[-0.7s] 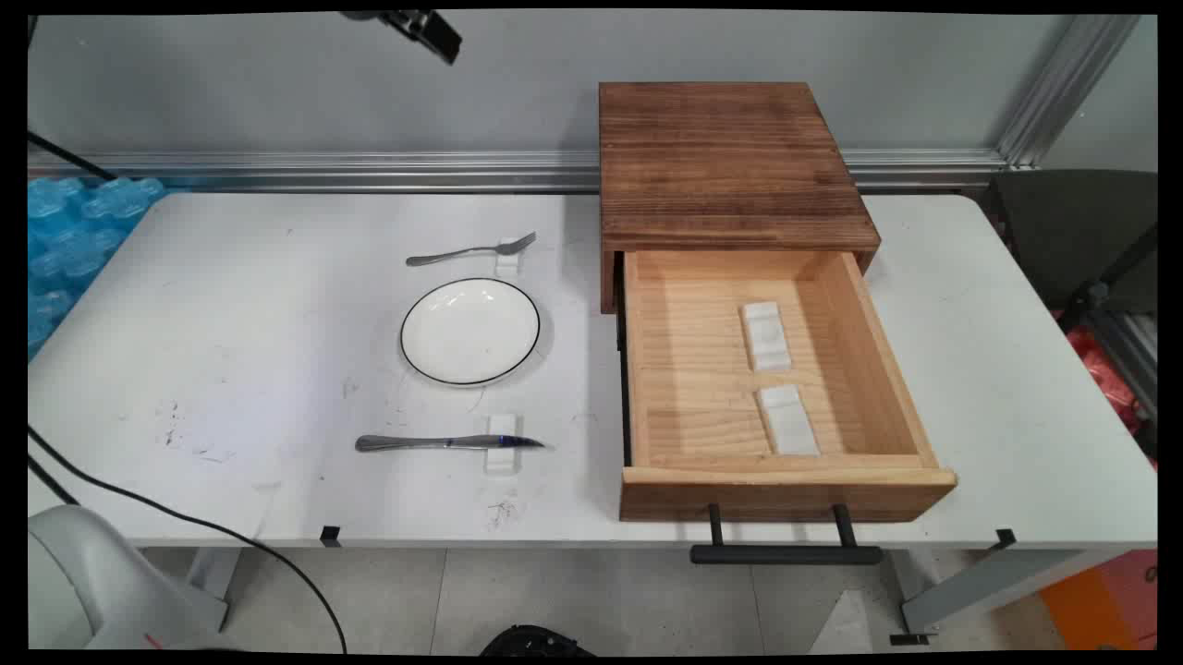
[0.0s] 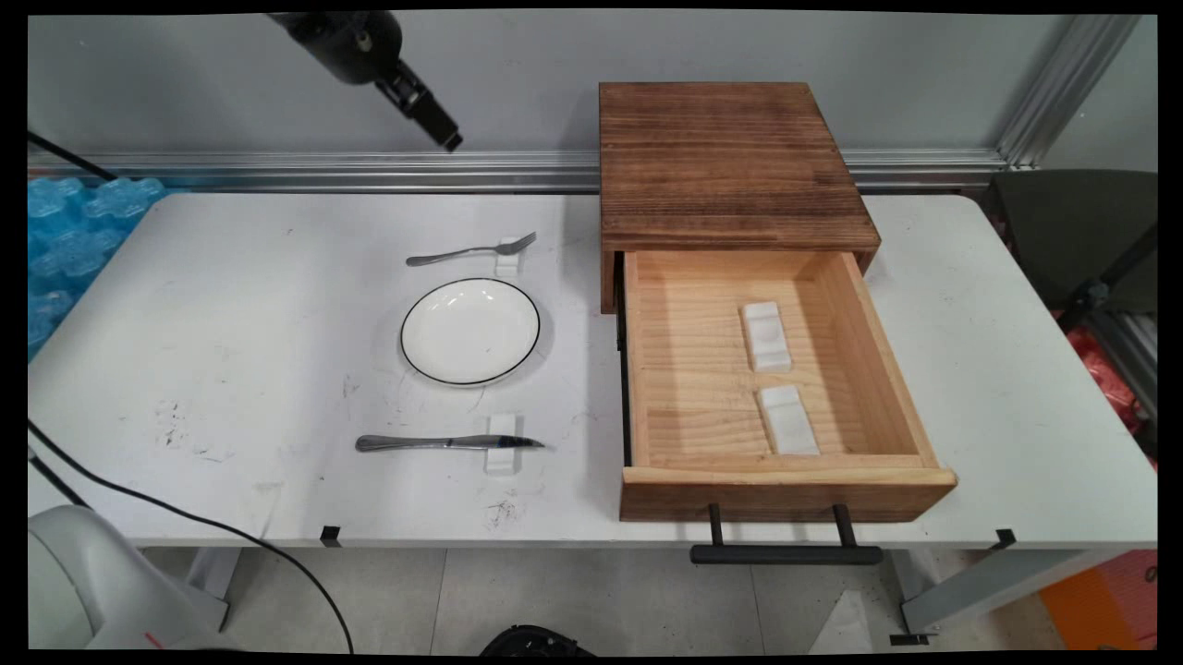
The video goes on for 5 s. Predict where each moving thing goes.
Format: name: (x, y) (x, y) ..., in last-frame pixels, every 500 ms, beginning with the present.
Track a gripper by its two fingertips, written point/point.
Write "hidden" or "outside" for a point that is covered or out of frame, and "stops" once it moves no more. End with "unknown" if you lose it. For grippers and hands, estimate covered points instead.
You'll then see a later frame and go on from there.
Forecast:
black robot gripper: (451, 150)/(460, 135) (423, 236)/(434, 221) (402, 308)/(414, 269) (387, 373)/(400, 301) (393, 414)/(412, 344) (401, 443)/(422, 373) (411, 460)/(431, 391) (421, 467)/(440, 400) (433, 460)/(444, 419) (439, 449)/(443, 434) (438, 446)/(442, 431)

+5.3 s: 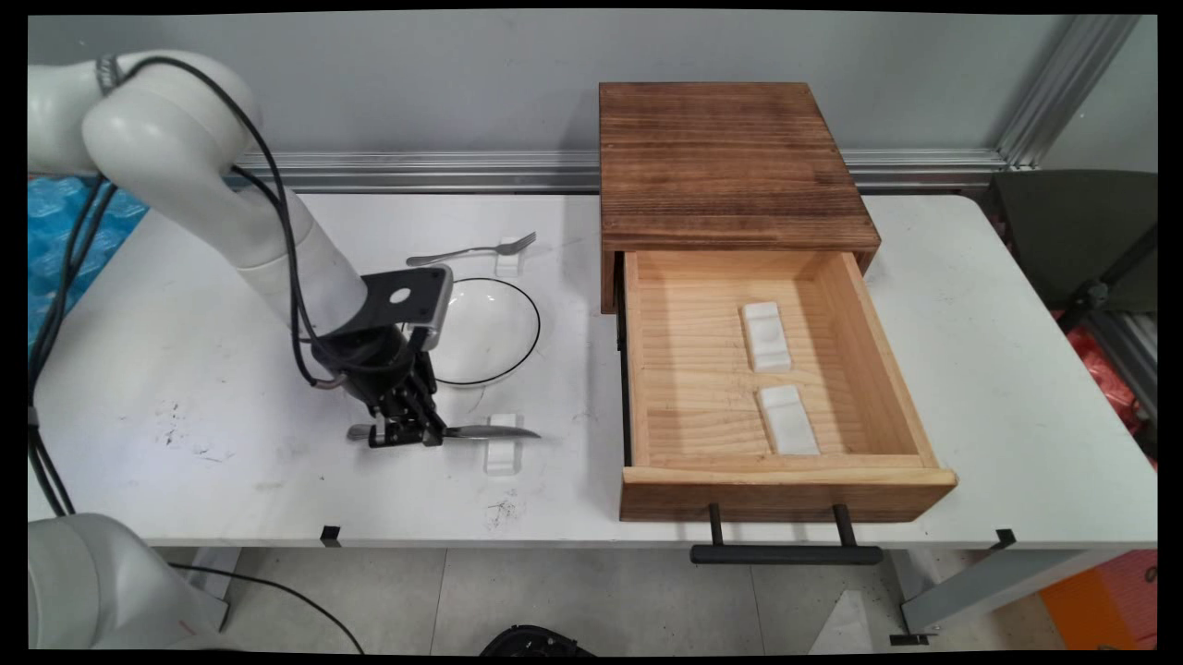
silver table knife: (442, 432) (424, 405) (414, 364) (475, 341) (537, 318) (599, 303) (663, 321) (728, 339) (768, 367) (765, 399) (762, 416)
black robot gripper: (433, 441)/(436, 427) (413, 417)/(419, 400) (401, 377)/(408, 358) (462, 354)/(468, 337) (523, 332)/(527, 315) (584, 317)/(587, 301) (649, 335)/(651, 318) (715, 352)/(714, 336) (751, 379)/(750, 362) (754, 410)/(753, 393) (749, 427)/(747, 411)

